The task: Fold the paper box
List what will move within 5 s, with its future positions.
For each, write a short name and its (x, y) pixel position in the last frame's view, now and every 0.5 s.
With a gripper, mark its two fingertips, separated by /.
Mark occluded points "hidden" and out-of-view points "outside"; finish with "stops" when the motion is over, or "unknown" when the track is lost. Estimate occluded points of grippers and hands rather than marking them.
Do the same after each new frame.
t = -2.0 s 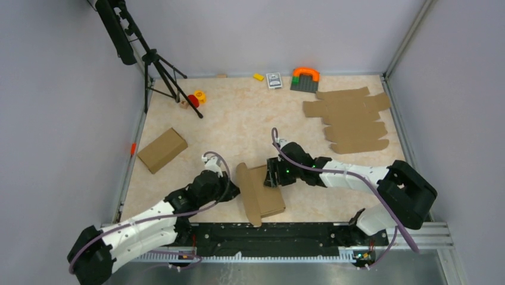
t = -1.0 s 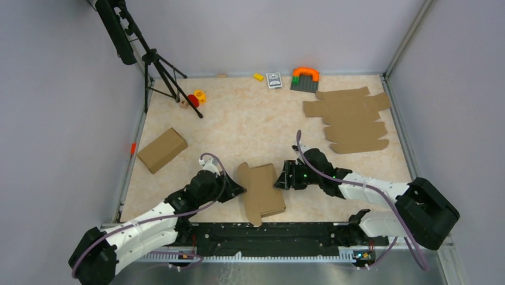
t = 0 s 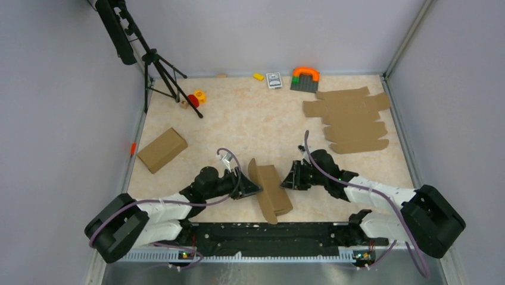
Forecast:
robot's left gripper: (259, 190)/(262, 188) (267, 184)/(271, 181) (265, 180)/(271, 179) (253, 182)/(262, 180) (257, 186)/(264, 184) (260, 186)/(266, 185) (262, 185)/(268, 184) (253, 185)/(263, 183) (243, 168)/(255, 168) (238, 163)/(252, 167) (233, 164)/(249, 169)
robot's right gripper: (280, 185)/(282, 185) (278, 185)/(283, 185) (282, 183)/(287, 183) (284, 178)/(295, 176) (271, 183)/(280, 180) (274, 180)/(275, 180) (270, 180)/(277, 179) (275, 186)/(289, 181) (279, 184)/(298, 178) (276, 173)/(297, 167) (260, 189)/(282, 180)

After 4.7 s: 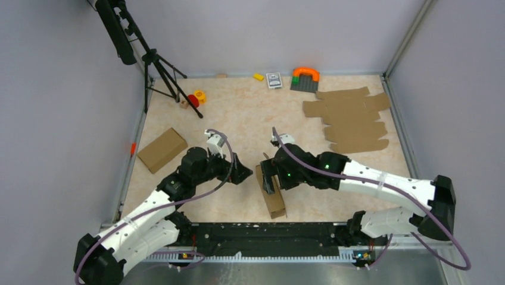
brown cardboard box: (271, 190) (271, 190) (271, 190) (275, 191) stops
robot's left gripper: (235, 166)/(251, 170) (229, 163)/(247, 167) (229, 164)/(247, 167) (229, 162)/(246, 165) (243, 152)/(257, 164) (260, 151)/(268, 166) (266, 162)/(268, 168) (267, 168)/(267, 168) (264, 167)/(264, 167) (263, 169)/(263, 169) (261, 171)/(261, 171)
robot's right gripper: (264, 186)/(286, 178) (260, 195)/(282, 186) (264, 199)/(282, 191) (273, 201)/(286, 193) (284, 202)/(293, 195) (287, 204)/(295, 197) (287, 204)/(295, 197) (285, 204)/(293, 197) stops

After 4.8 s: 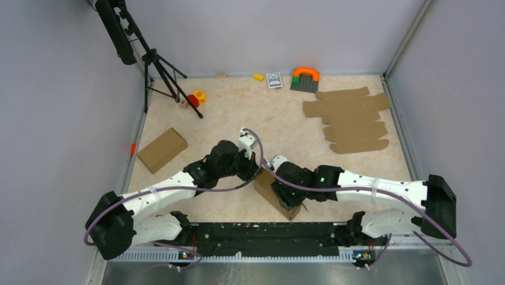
robot's right gripper: (283, 202)/(291, 195) (284, 202)/(292, 194) (285, 199)/(296, 189) (285, 198)/(298, 188) (294, 195)/(309, 187) (309, 196)/(315, 194) (309, 194)/(310, 194) (309, 189)/(309, 189) stops

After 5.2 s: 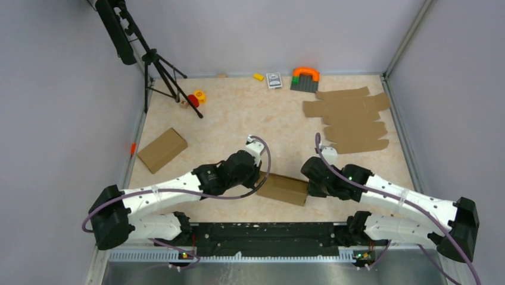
robot's left gripper: (259, 176)/(259, 176) (259, 178)/(259, 178) (260, 179)/(260, 179) (260, 179)/(260, 179) (260, 179)/(260, 179) (252, 178)/(261, 183) (250, 172)/(260, 176) (255, 172)/(263, 174) stops
robot's right gripper: (308, 189)/(309, 189) (306, 192)/(316, 191) (301, 185)/(304, 185) (298, 194)/(298, 194) (308, 193)/(309, 193) (307, 196)/(308, 196) (307, 196)/(308, 196) (305, 196)/(306, 196) stops

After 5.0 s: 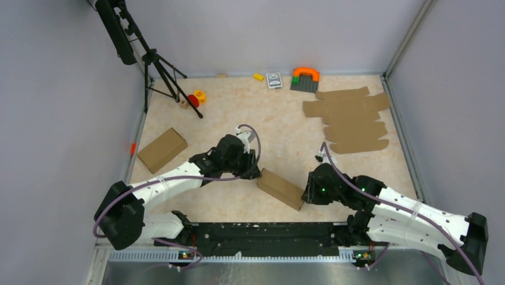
brown cardboard box: (281, 189) (275, 191) (273, 197) (273, 197) (273, 197) (273, 195) (276, 192) (277, 193) (274, 194) stops
robot's left gripper: (256, 174)/(261, 175) (249, 179)/(253, 180) (236, 198)/(244, 199) (241, 191)/(254, 190) (244, 199)/(258, 195) (249, 200)/(261, 195) (251, 193)/(258, 189) (253, 197)/(261, 190) (248, 197)/(259, 189) (245, 200)/(257, 192) (245, 201)/(257, 194)
robot's right gripper: (303, 197)/(308, 198) (294, 202)/(298, 201) (299, 213)/(304, 212) (293, 192)/(311, 193) (288, 200)/(300, 202) (293, 199)/(297, 200) (297, 196)/(300, 198) (299, 196)/(302, 197) (301, 198)/(301, 198) (298, 199)/(303, 202) (294, 196)/(300, 199)

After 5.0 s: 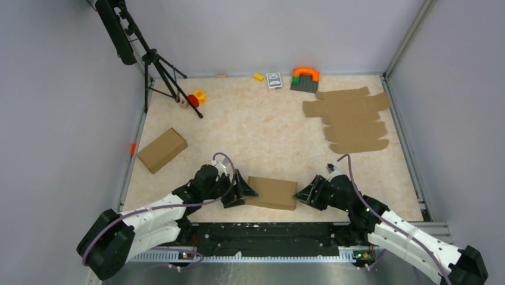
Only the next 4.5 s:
brown cardboard box: (271, 193) (273, 191) (275, 190) (270, 183) (263, 172) (215, 141) (179, 140) (161, 140) (158, 140) (156, 142)
robot's left gripper: (245, 201)/(257, 194) (246, 200)/(258, 193) (247, 197)/(259, 189) (255, 193)/(262, 186) (247, 178)/(252, 173) (177, 142)/(179, 132) (156, 148)/(155, 138) (154, 152)/(154, 142) (149, 149)/(148, 140) (146, 158)/(146, 143)
robot's right gripper: (294, 196)/(300, 199) (298, 198)/(298, 199) (299, 199)/(299, 199) (299, 199)/(299, 199) (302, 191)/(308, 194) (303, 184)/(309, 186) (297, 185)/(303, 186) (296, 187)/(301, 188) stops

